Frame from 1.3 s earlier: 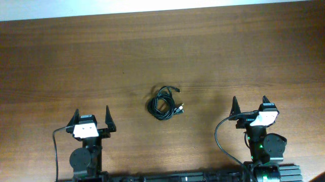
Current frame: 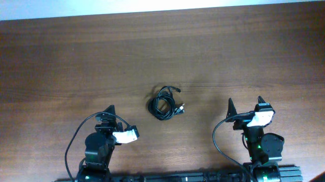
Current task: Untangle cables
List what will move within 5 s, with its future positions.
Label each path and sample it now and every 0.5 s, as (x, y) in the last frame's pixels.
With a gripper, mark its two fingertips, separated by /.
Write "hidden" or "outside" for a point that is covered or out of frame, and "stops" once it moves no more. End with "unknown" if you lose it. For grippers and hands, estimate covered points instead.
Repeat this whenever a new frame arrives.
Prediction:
tangled black cable bundle: (165, 104) (165, 104) (165, 104) (165, 104) (165, 104) (165, 104) (165, 104) (165, 104) (166, 95) (168, 83) (170, 72)
robot's left gripper: (112, 106)/(120, 123) (112, 106)/(120, 123) (119, 107)/(119, 123) (125, 107)/(121, 121) (115, 99)/(140, 110) (101, 88)/(130, 98) (133, 78)/(153, 94) (153, 87)/(168, 103) (158, 89)/(167, 98) (164, 93)/(164, 93) (165, 59)/(165, 59)

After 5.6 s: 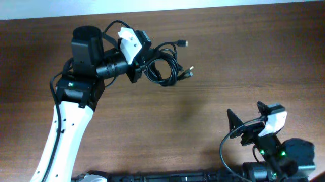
tangled black cable bundle: (165, 66) (166, 82) (178, 101) (187, 99) (191, 99) (177, 92) (158, 68) (163, 54) (197, 50) (219, 61) (221, 63)
robot's left gripper: (159, 52)/(159, 52) (160, 66)/(160, 66) (175, 85)/(175, 85) (190, 82)/(190, 82) (191, 83)/(191, 83) (184, 86)/(184, 86) (149, 50)/(149, 50) (151, 42)/(151, 42) (185, 37)/(185, 37) (208, 48)/(208, 48) (182, 50)/(208, 64)
robot's right gripper: (229, 109)/(256, 102) (202, 92)/(213, 76) (205, 106)/(204, 84) (206, 108)/(203, 93) (199, 115)/(196, 103) (197, 106)/(196, 105) (219, 85)/(225, 68) (220, 85)/(223, 72) (219, 84)/(222, 72) (221, 78)/(221, 77) (221, 78)/(221, 77)

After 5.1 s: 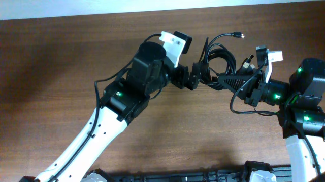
tangled black cable bundle: (221, 64) (220, 59) (220, 61) (218, 67) (213, 62) (208, 57) (198, 47) (200, 44) (212, 58) (217, 59) (220, 59)
robot's left gripper: (181, 52)/(207, 65) (175, 59)/(190, 56) (189, 69)/(184, 96) (211, 80)/(204, 94) (208, 82)/(206, 86) (204, 78)/(203, 81) (188, 59)/(188, 61) (181, 50)/(181, 52) (195, 69)/(194, 70) (203, 72)/(202, 73) (208, 77)/(207, 78)
robot's right gripper: (221, 77)/(221, 77) (222, 73)/(222, 72) (223, 70)/(223, 70) (222, 74)/(221, 74) (223, 75)/(223, 75) (220, 79)/(215, 75) (219, 69)/(214, 66) (220, 52)/(229, 55) (221, 78)/(229, 65) (224, 71)/(224, 71) (220, 89)/(220, 83)

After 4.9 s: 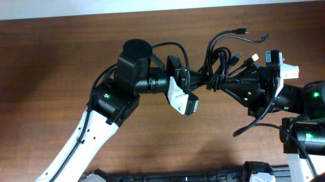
tangled black cable bundle: (224, 63) (193, 35) (206, 48) (215, 51) (221, 49) (227, 47) (229, 44) (221, 37) (212, 39) (212, 47) (217, 55)
robot's left gripper: (208, 78)/(207, 79) (181, 44)/(181, 44) (200, 58)/(200, 58) (210, 55)/(210, 55) (217, 60)/(217, 60) (218, 61)/(218, 61) (215, 48)/(215, 48) (202, 36)/(202, 36) (203, 42)/(203, 42) (202, 46)/(202, 46) (206, 54)/(206, 54)
robot's right gripper: (221, 85)/(221, 84) (217, 63)/(221, 59) (216, 65)/(238, 66) (219, 65)/(232, 71) (226, 63)/(237, 69) (233, 64)/(233, 64) (222, 67)/(222, 67) (216, 73)/(216, 73) (213, 68)/(224, 63) (213, 65)/(227, 61) (215, 58)/(225, 55)

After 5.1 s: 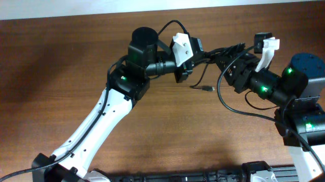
tangled black cable bundle: (219, 58) (218, 56) (217, 51) (202, 39) (193, 38) (204, 49) (206, 64) (203, 63) (199, 57) (203, 54) (208, 51)
robot's left gripper: (211, 57)/(211, 57) (211, 50)/(211, 50) (206, 36)/(206, 36) (190, 28)/(190, 28) (177, 25)/(177, 25) (195, 41)/(195, 41) (198, 53)/(198, 53) (192, 49)/(192, 49) (171, 51)/(171, 51) (183, 55)/(183, 55) (184, 38)/(184, 56)
robot's right gripper: (216, 59)/(221, 57) (213, 66)/(213, 66) (209, 81)/(209, 81) (201, 85)/(213, 74) (217, 67)/(237, 68) (212, 64)/(230, 59) (215, 60)/(215, 60) (218, 61)/(218, 61) (221, 51)/(221, 51) (231, 30)/(231, 30) (232, 29)/(232, 29)

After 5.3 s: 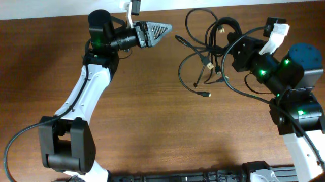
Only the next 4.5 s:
tangled black cable bundle: (210, 50) (192, 76) (194, 88) (198, 87) (196, 80) (193, 88) (193, 91) (193, 90) (193, 90) (199, 91)
robot's left gripper: (163, 26)/(171, 28) (141, 27)/(162, 44) (168, 44)/(182, 71) (168, 47)/(182, 73) (159, 46)/(170, 77) (173, 56)/(178, 90) (177, 69)/(178, 79) (185, 76)/(185, 79) (183, 71)/(185, 88) (182, 71)/(184, 85)
robot's right gripper: (230, 36)/(231, 36) (208, 60)/(208, 60) (202, 70)/(202, 70) (206, 61)/(206, 61) (209, 55)/(209, 55) (203, 65)/(203, 65) (203, 67)/(203, 67) (202, 68)/(203, 68) (203, 66)/(203, 66) (213, 61)/(213, 61)

